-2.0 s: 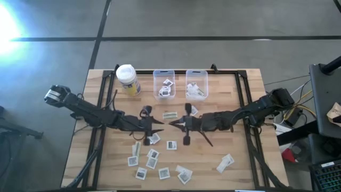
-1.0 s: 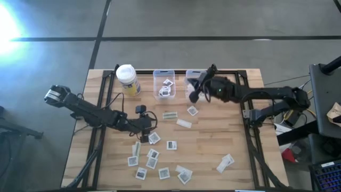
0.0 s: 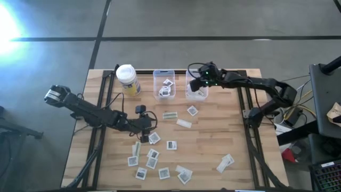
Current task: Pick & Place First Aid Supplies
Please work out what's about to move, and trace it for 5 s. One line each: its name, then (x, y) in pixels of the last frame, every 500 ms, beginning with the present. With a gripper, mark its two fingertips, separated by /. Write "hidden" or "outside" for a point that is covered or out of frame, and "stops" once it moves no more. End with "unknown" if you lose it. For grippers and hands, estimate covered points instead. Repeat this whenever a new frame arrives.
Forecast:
robot's left gripper: (156, 120)/(157, 126) (156, 120)/(157, 126) (155, 120)/(156, 126) (154, 121)/(155, 126) (148, 129)/(149, 134) (146, 132)/(145, 138) (152, 135)/(150, 140) (152, 136)/(150, 141) (147, 138)/(146, 144) (130, 154)/(129, 159) (131, 155)/(131, 161)
robot's right gripper: (193, 82)/(193, 82) (193, 87)/(193, 87) (193, 85)/(196, 84) (191, 93)/(193, 91) (189, 109)/(190, 107) (187, 118)/(189, 116) stops

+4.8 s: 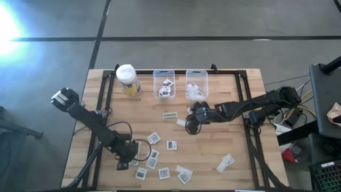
square wipe packet: (133, 161) (133, 161) (133, 161) (133, 161) (132, 161) (132, 161) (132, 161) (130, 158) (130, 157) (129, 155) (131, 151)
robot's left gripper: (130, 154)/(129, 160) (132, 157)/(132, 162) (131, 157)/(131, 163) (130, 155)/(130, 160) (129, 153)/(129, 158) (127, 150)/(127, 155) (131, 156)/(131, 161) (129, 152)/(129, 157) (124, 148)/(124, 150) (124, 149)/(124, 149) (129, 148)/(129, 148)
robot's right gripper: (186, 119)/(187, 117) (186, 119)/(187, 117) (187, 119)/(188, 118) (187, 119)/(188, 118) (187, 119)/(188, 118) (187, 119)/(187, 118) (187, 119)/(187, 118) (187, 119)/(187, 118) (187, 119)/(187, 118) (187, 119)/(187, 118) (186, 126)/(186, 125)

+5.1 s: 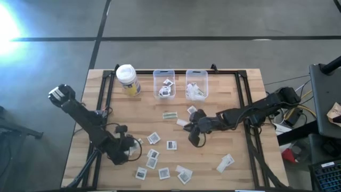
square wipe packet: (132, 149) (145, 132) (151, 121) (153, 120) (153, 119) (153, 118) (154, 118) (154, 118) (155, 118) (157, 118) (164, 112)
robot's left gripper: (133, 145)/(133, 145) (144, 131)/(144, 131) (149, 121)/(149, 121) (152, 120)/(152, 120) (151, 119)/(151, 119) (151, 118)/(151, 118) (152, 118)/(152, 118) (152, 118)/(152, 118) (153, 119)/(153, 119) (152, 117)/(156, 122) (151, 116)/(155, 122)
robot's right gripper: (184, 129)/(184, 127) (176, 134)/(177, 132) (163, 132)/(164, 128) (157, 130)/(158, 125) (159, 124)/(160, 119) (158, 123)/(159, 119) (155, 121)/(156, 118) (157, 119)/(157, 119) (158, 120)/(158, 120) (162, 120)/(162, 120) (168, 114)/(168, 114)

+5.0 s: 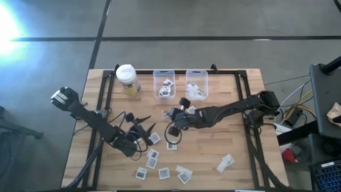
square wipe packet: (164, 113) (166, 103) (166, 97) (166, 91) stops
robot's left gripper: (151, 116)/(156, 122) (149, 115)/(153, 122) (147, 106)/(151, 112) (147, 116)/(148, 123) (143, 127)/(144, 133) (141, 129)/(142, 136) (140, 133)/(141, 139) (139, 131)/(140, 138) (137, 138)/(138, 144) (139, 136)/(141, 143) (139, 138)/(140, 142)
robot's right gripper: (168, 114)/(168, 114) (170, 106)/(170, 106) (170, 94)/(170, 94) (170, 86)/(170, 86) (169, 88)/(170, 87) (168, 92)/(170, 90) (171, 112)/(172, 110) (179, 124)/(180, 123) (183, 125)/(184, 123) stops

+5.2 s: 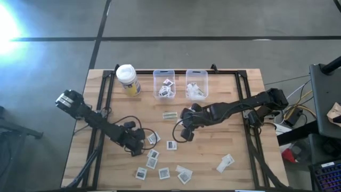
green-printed wrapped bandage: hidden hidden hidden hidden (153, 132) (161, 132) (164, 131) (166, 131) stops
robot's left gripper: (139, 138)/(140, 141) (140, 140)/(140, 140) (142, 138)/(142, 138) (148, 132)/(148, 132) (155, 128)/(155, 128) (162, 130)/(162, 130) (165, 131)/(165, 131) (165, 129)/(165, 129) stops
robot's right gripper: (183, 125)/(183, 123) (183, 125)/(183, 123) (183, 127)/(183, 126) (183, 135)/(184, 133) (175, 139)/(176, 136) (170, 135)/(171, 130) (170, 133)/(170, 129) (170, 131)/(170, 131) (171, 131)/(171, 131) (169, 130)/(169, 130) (168, 131)/(168, 128)

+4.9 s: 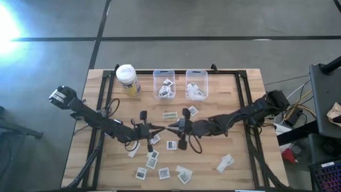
green-printed wrapped bandage: (167, 128) (167, 128) (168, 127) (183, 112) (194, 84) (194, 85) (193, 87) (193, 90) (192, 92) stops
robot's left gripper: (166, 127)/(166, 127) (166, 126)/(166, 126) (165, 124)/(166, 128) (159, 116)/(162, 123) (151, 113)/(154, 120) (148, 114)/(151, 120) (148, 114)/(151, 121) (148, 116)/(151, 123) (148, 122)/(149, 129) (147, 134)/(145, 141) (150, 139)/(147, 145)
robot's right gripper: (168, 129)/(168, 127) (168, 131)/(168, 131) (169, 129)/(169, 129) (182, 113)/(182, 113) (193, 86)/(193, 86) (194, 85)/(194, 85) (195, 90)/(195, 89) (195, 89)/(197, 88) (195, 95)/(197, 93) (195, 110)/(196, 109) (194, 110)/(195, 109)

